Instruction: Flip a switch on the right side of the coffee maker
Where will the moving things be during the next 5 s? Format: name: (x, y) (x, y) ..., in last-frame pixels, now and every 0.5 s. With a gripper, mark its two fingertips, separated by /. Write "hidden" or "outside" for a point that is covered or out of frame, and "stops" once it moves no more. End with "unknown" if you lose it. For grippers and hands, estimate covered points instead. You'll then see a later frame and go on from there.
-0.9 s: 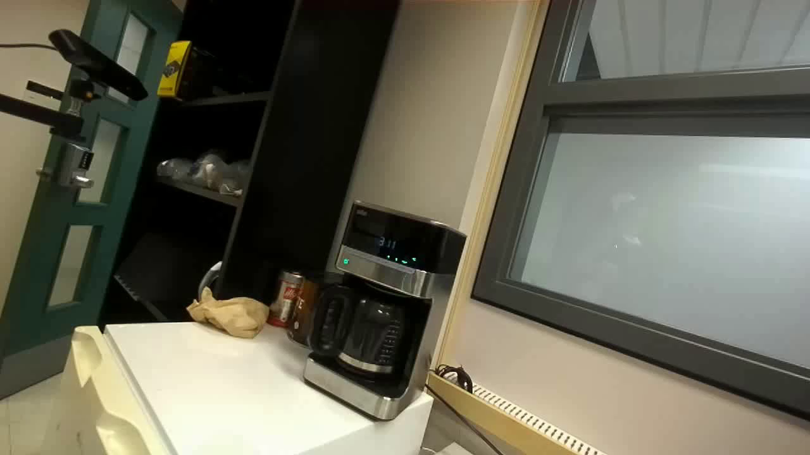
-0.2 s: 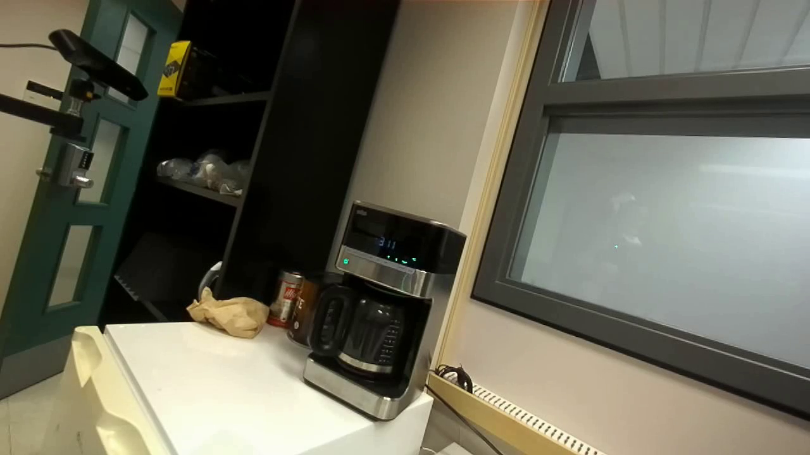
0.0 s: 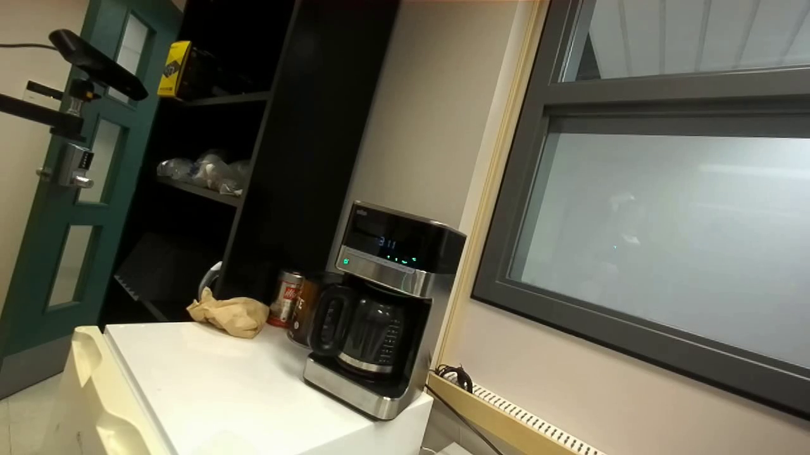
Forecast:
gripper: outside (209, 100)/(116, 89) (343, 184)/(257, 180) (374, 234)/(348, 235) (380, 254)/(379, 254) (386, 262)/(385, 262) (392, 270)/(391, 270) (391, 269)/(390, 269) (393, 271)/(393, 272) (391, 272)/(390, 272) (374, 272)/(373, 272)

